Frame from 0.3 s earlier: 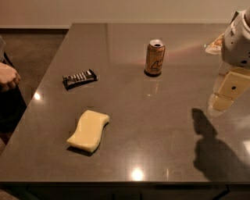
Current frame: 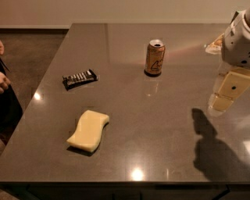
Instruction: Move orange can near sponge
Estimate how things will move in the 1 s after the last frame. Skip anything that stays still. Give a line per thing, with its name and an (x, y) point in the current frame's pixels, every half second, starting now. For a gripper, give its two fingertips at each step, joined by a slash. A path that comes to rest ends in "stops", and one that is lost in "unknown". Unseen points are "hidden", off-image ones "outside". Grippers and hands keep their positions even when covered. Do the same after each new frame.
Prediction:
robot gripper: (214, 114)/(207, 50) (191, 106)/(181, 48) (163, 100)/(149, 47)

